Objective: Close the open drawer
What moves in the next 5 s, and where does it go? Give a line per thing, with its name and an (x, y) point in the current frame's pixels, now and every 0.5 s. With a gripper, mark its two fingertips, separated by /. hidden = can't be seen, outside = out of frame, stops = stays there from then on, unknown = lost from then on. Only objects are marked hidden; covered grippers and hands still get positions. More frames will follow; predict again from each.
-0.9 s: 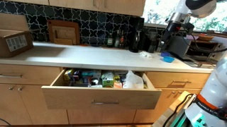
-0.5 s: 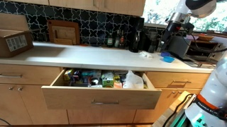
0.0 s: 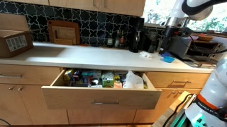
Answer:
wooden drawer with metal handle: (102, 90) (102, 90) (102, 90) (102, 90) (102, 90) (102, 90) (102, 90) (102, 89) (102, 89) (102, 86) (103, 82)
gripper: (162, 54)/(160, 54) (155, 64)/(156, 67) (141, 79)/(145, 86) (140, 77)/(144, 83) (136, 83)/(142, 91) (135, 97)/(138, 104) (132, 101)/(132, 102) (133, 96)/(133, 96) (131, 93)/(131, 93) (127, 91)/(128, 91) (122, 84)/(122, 84)

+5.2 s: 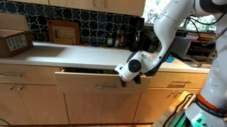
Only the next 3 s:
gripper: (121, 81)/(121, 81) (119, 79)/(119, 79) (119, 77)/(119, 78) (118, 76)/(118, 76) (120, 79)/(120, 79) (120, 73)/(120, 73) (109, 58)/(106, 59)

